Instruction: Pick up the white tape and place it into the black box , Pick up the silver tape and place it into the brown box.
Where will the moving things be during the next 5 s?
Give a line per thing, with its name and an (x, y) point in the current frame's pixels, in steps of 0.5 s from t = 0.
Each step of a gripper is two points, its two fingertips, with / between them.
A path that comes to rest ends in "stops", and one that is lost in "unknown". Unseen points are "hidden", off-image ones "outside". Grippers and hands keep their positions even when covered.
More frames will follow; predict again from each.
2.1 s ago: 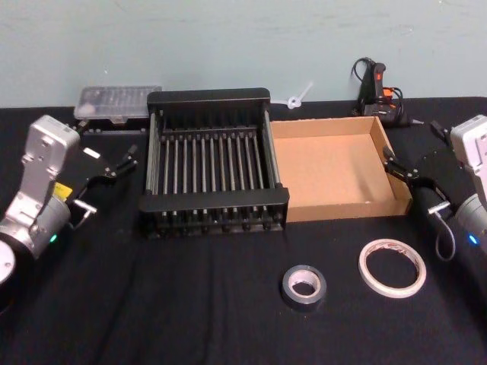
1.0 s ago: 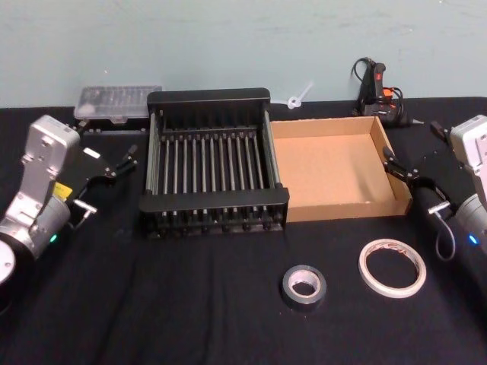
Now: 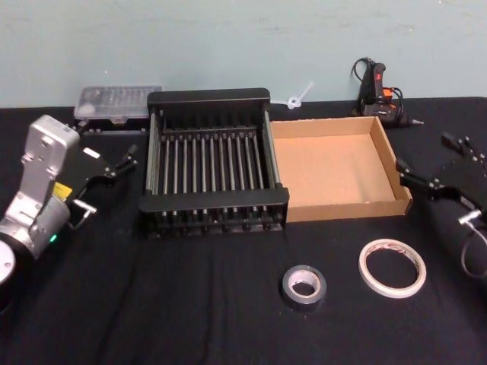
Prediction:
robot's right gripper: (399, 162)/(442, 140) (406, 206)/(447, 182) (398, 244)/(435, 221) (396, 256)/(432, 234) (391, 259)/(426, 237) (389, 261)/(425, 239) (390, 258)/(426, 238) (390, 258)/(426, 238) stops

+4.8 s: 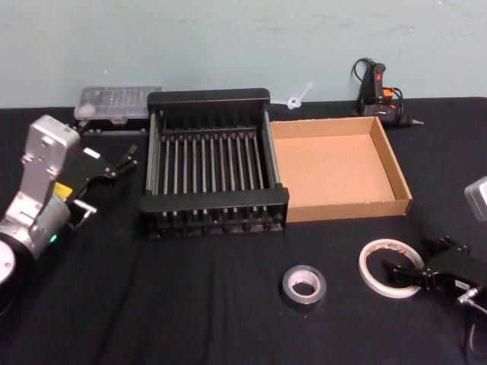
white tape roll: (392, 268) (392, 268) (392, 268) (392, 268) (391, 271) (391, 266) (385, 221) (369, 182) (325, 160) (282, 153) (251, 153)
robot's right gripper: (389, 261)/(424, 241) (389, 261)/(424, 241) (392, 258)/(420, 243) (401, 254)/(413, 248) (406, 253)/(411, 250) (407, 247)/(411, 244) (410, 200)/(414, 197) (387, 162)/(391, 160) (342, 139)/(346, 137) (294, 132)/(298, 130) (263, 133)/(267, 130)

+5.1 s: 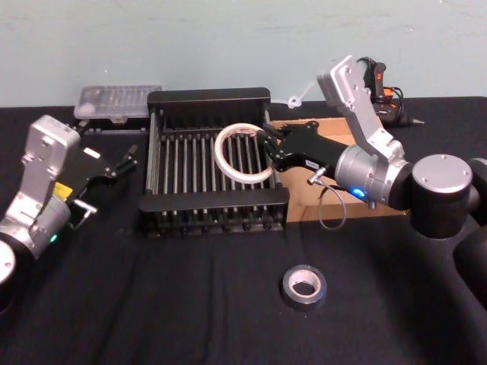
white tape roll: (245, 154) (242, 163) (239, 179) (234, 185) stops
robot's right gripper: (259, 132)/(263, 129) (258, 131)/(262, 128) (250, 135)/(266, 123) (243, 142)/(274, 118) (267, 134)/(301, 107) (311, 170)/(345, 139) (318, 229)/(349, 196) (309, 264)/(336, 231) (305, 277)/(331, 244) (302, 280)/(328, 248) (300, 281)/(326, 249)

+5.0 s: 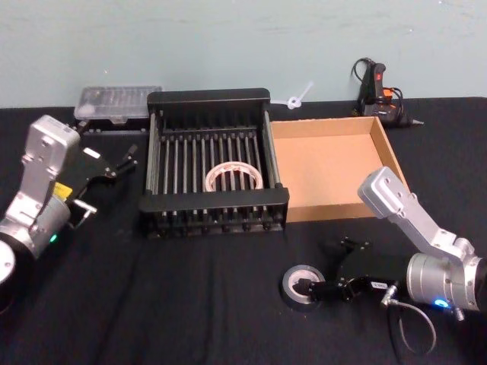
silver tape roll: (304, 287) (304, 287) (304, 287) (307, 283) (313, 263) (319, 243) (334, 202) (346, 172) (348, 166) (348, 170) (348, 178)
robot's right gripper: (300, 281)/(326, 249) (300, 282)/(326, 249) (302, 280)/(325, 251) (308, 272)/(319, 258) (313, 268)/(317, 262) (317, 246)/(322, 241) (342, 180)/(348, 175) (354, 153)/(360, 149) (354, 152)/(360, 149) (349, 154)/(362, 147) (340, 159)/(370, 142)

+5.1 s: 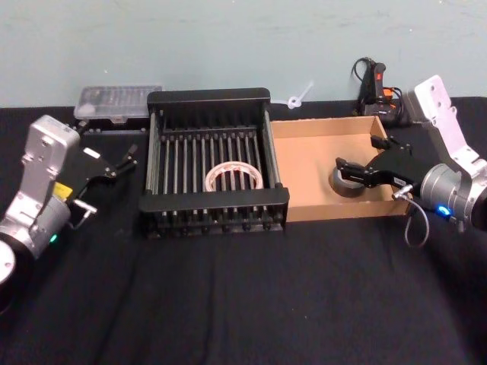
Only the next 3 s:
robot's right gripper: (339, 160)/(371, 141) (350, 146)/(388, 127) (366, 139)/(410, 121) (367, 148)/(410, 130) stops

